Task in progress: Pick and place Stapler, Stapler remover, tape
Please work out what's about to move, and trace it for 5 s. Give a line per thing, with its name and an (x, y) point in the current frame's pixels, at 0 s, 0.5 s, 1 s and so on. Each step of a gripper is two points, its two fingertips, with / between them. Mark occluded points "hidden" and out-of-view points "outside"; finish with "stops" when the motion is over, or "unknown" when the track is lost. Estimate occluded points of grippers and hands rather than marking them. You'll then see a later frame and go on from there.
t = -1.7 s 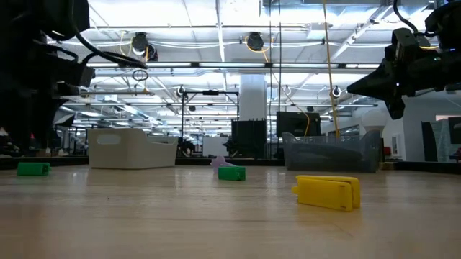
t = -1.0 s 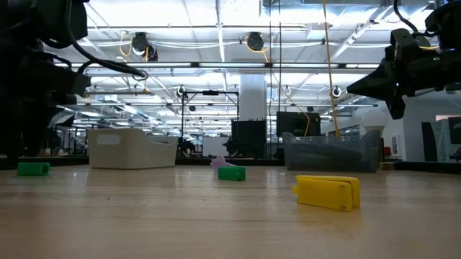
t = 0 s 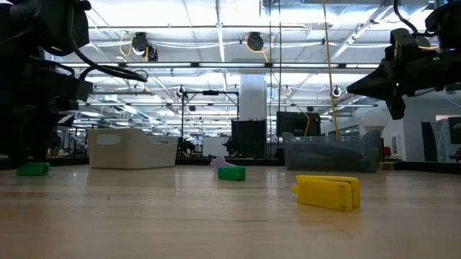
green stapler: (34, 169) (33, 169) (32, 169) (30, 169) (30, 169) (30, 169) (129, 170) (295, 171) (427, 171) stops
robot's left gripper: (37, 162)/(17, 167) (23, 174)/(3, 179) (32, 172)/(16, 177) (31, 171)/(13, 177) (23, 172)/(4, 177) (21, 173)/(7, 176) (11, 173)/(7, 174) (49, 153)/(48, 154) (69, 151)/(69, 151) (86, 148)/(85, 148) (97, 147)/(97, 147)
robot's right gripper: (349, 97)/(349, 97) (349, 97)/(349, 97) (349, 97)/(349, 97) (349, 97)/(349, 97) (349, 97)/(349, 97) (349, 97)/(349, 97) (348, 95)/(348, 95) (346, 75)/(346, 76) (347, 74)/(347, 74) (368, 105)/(368, 105) (442, 143)/(442, 143)

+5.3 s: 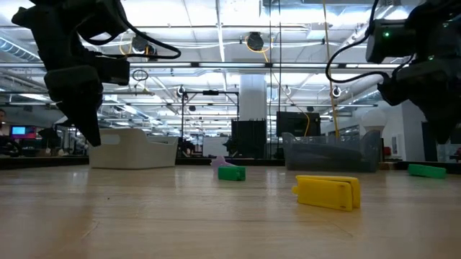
green stapler: (427, 171) (427, 171) (431, 171) (434, 171) (431, 168) (427, 161) (438, 152) (447, 122) (450, 134) (451, 161) (451, 169)
robot's left gripper: (100, 146)/(100, 146) (105, 144)/(106, 144) (106, 144)/(106, 144) (106, 144)/(106, 144) (113, 142)/(113, 142) (125, 136)/(125, 136) (126, 135)/(126, 135) stops
robot's right gripper: (441, 148)/(444, 150) (429, 163)/(445, 170) (432, 176)/(448, 182) (454, 180)/outside (450, 179)/(450, 179) (424, 168)/(424, 168) (460, 154)/(460, 154) outside outside outside outside

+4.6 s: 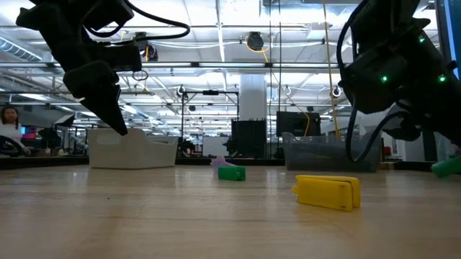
robot's right gripper: outside outside outside outside (458, 154)/(446, 153) (430, 132)/(421, 132) (430, 131)/(412, 132) (455, 156)/(417, 154) outside/(422, 160) outside/(426, 162) outside/(433, 173)

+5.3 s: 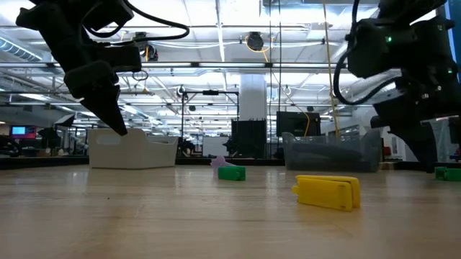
green stapler: (450, 174) (422, 149) (394, 125) (365, 100) (332, 120) (306, 137) (309, 149) (310, 155) (311, 157) stops
robot's left gripper: (128, 135)/(128, 135) (128, 135)/(128, 135) (128, 135)/(128, 135) (129, 134)/(129, 134) (129, 134)/(129, 134) (129, 134)/(129, 134) (129, 134)/(129, 134) (129, 134)/(129, 134) (129, 134)/(129, 134) (140, 127)/(141, 127) (146, 123)/(147, 123)
robot's right gripper: outside/(438, 179) outside/(450, 186) (460, 179)/(450, 178) (372, 115)/(367, 114) (315, 119)/(314, 119) (309, 149)/(308, 148) (307, 160)/(306, 159) (307, 163)/(307, 162) (303, 152)/(302, 151) (303, 108)/(304, 109) (315, 79)/(316, 84)

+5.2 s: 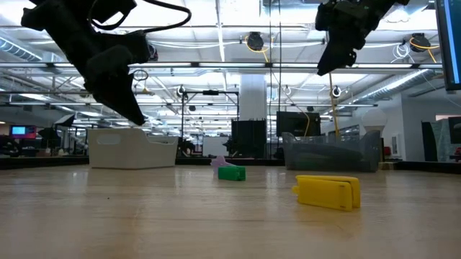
robot's left gripper: (145, 124)/(146, 123) (156, 115)/(157, 114) (163, 109)/(164, 108) (169, 103)/(169, 102) (181, 83)/(181, 81) (192, 64)/(192, 62) (196, 88)/(194, 87) (203, 104)/(201, 103) (220, 100)/(211, 99) (239, 128)/(228, 132) (243, 151)/(230, 158)
robot's right gripper: (320, 75)/(321, 81) (325, 70)/(328, 77) (334, 39)/(335, 48) (352, 49)/(350, 59) (355, 53)/(351, 64) (360, 45)/(355, 56) (358, 48)/(353, 59) (357, 52)/(352, 63) stops

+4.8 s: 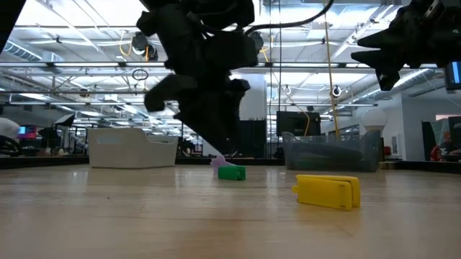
green stapler: (231, 173) (231, 173) (231, 173) (231, 173) (231, 173) (231, 173) (232, 173) (245, 166) (280, 131) (323, 68) (330, 59)
robot's left gripper: (242, 146)/(229, 153) (243, 154)/(230, 161) (242, 156)/(228, 162) (241, 174)/(225, 181) (236, 175)/(221, 181) (231, 176)/(216, 182) (227, 178)/(220, 181) (238, 175)/(233, 177) (279, 135)/(278, 135) (317, 77)/(319, 75) (323, 67)/(325, 65)
robot's right gripper: (357, 52)/(352, 64) (357, 53)/(352, 64) (357, 53)/(352, 64) (357, 53)/(352, 64) (357, 53)/(352, 64) (357, 53)/(352, 64) (357, 53)/(352, 64) (357, 51)/(352, 63) (357, 41)/(351, 54) (349, 61)/(346, 73) (336, 56)/(332, 67)

